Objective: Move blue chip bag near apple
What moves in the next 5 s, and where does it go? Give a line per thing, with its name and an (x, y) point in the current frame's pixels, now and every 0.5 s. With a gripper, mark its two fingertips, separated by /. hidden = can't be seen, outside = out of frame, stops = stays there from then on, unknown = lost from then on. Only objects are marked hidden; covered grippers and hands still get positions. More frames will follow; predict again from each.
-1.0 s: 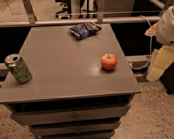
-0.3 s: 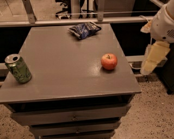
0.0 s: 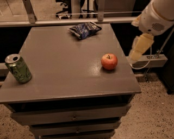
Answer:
blue chip bag: (85, 30) (85, 30) (85, 30) (85, 30) (85, 30) (85, 30) (85, 30) (85, 29) (86, 27) (86, 25) (85, 23)
robot gripper: (131, 62)/(130, 57) (124, 55)/(123, 49) (121, 52)/(120, 46) (111, 47)/(111, 41) (92, 38)/(93, 32) (81, 34)/(84, 28) (77, 33)/(80, 27) (80, 34)/(84, 28) (85, 33)/(87, 28) (88, 30)/(89, 27) (90, 26)/(90, 23)

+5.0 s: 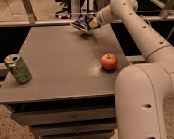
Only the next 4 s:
blue chip bag: (85, 23) (88, 28) (92, 35) (95, 41) (96, 43) (97, 46) (97, 47) (97, 48) (97, 49)
robot gripper: (90, 26)/(90, 23) (93, 29)/(93, 27) (98, 35)/(97, 33) (102, 42)/(101, 39) (103, 45)/(102, 41) (104, 49)/(104, 44) (110, 49)/(109, 45) (118, 48)/(117, 44) (126, 46)/(125, 43)

